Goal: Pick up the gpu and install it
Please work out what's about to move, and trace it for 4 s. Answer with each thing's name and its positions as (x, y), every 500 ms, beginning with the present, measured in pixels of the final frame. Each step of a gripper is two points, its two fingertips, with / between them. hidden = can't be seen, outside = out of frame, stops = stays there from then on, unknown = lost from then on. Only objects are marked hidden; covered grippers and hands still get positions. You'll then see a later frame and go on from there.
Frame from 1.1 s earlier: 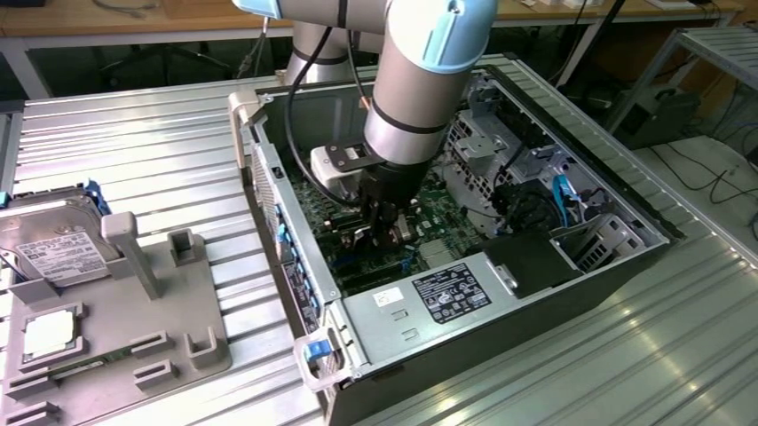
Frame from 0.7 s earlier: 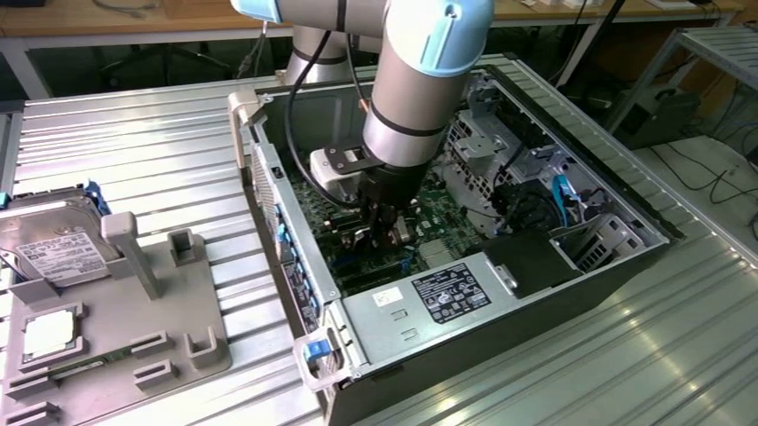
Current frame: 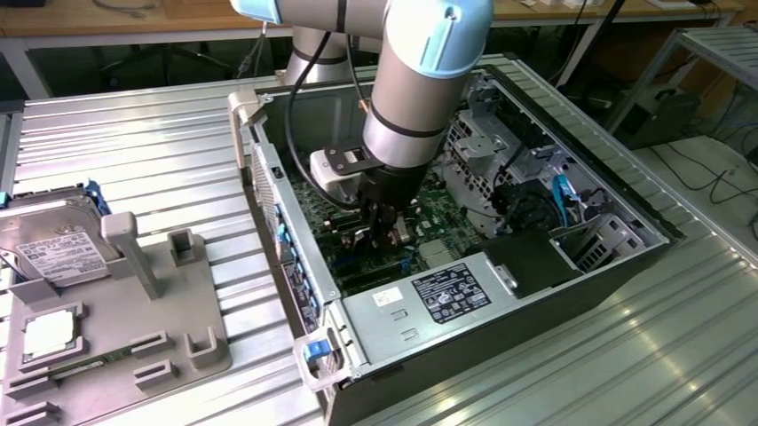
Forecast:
gripper: (364, 238)/(369, 249) (364, 238)/(369, 248) (364, 235)/(371, 248) (366, 224)/(374, 239) (368, 216)/(376, 231) (368, 214)/(376, 230) (369, 216)/(375, 227) (372, 221)/(372, 222) (372, 221)/(372, 222)

